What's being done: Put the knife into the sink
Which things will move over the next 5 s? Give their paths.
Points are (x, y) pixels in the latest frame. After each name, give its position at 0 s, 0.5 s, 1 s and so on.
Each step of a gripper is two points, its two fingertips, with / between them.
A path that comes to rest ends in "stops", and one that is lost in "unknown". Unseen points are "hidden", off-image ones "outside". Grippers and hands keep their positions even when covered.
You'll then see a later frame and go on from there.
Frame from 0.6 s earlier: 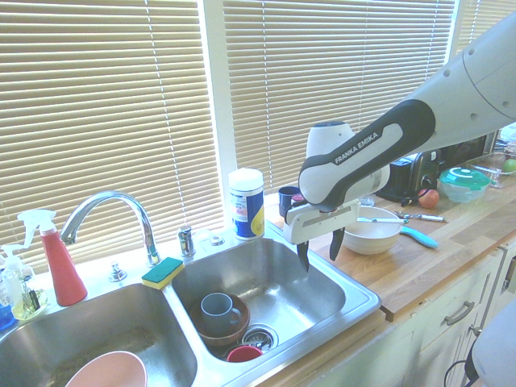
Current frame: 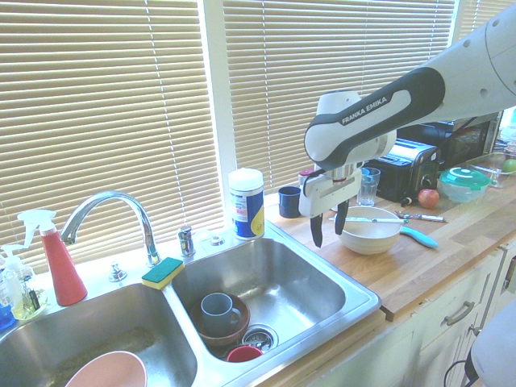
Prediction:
silver table knife: (368, 220) (368, 220) (368, 220) (368, 220) (368, 220) (368, 219) (365, 212) (361, 204) (327, 193) (276, 217) (272, 251)
robot gripper: (318, 247)/(339, 235) (351, 231)/(362, 220) (380, 219)/(384, 209) (386, 228)/(393, 218) (384, 230)/(390, 220) (385, 228)/(389, 219) (382, 220)/(386, 215) (378, 212)/(380, 209) (338, 202)/(342, 200) (281, 229)/(287, 226) (277, 261)/(283, 259)

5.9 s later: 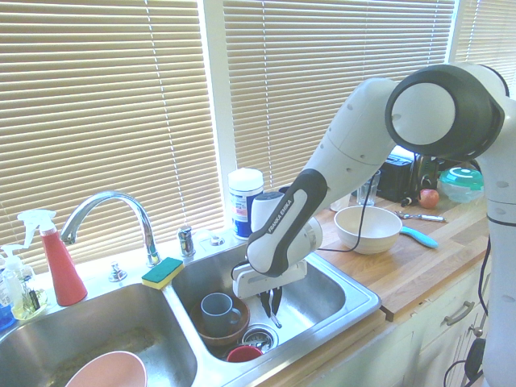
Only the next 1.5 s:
silver table knife: (265, 308) (261, 316) (259, 327) (261, 329)
robot gripper: (269, 318)/(274, 315) (265, 327)/(270, 324) (264, 339)/(270, 336) (257, 338)/(272, 333)

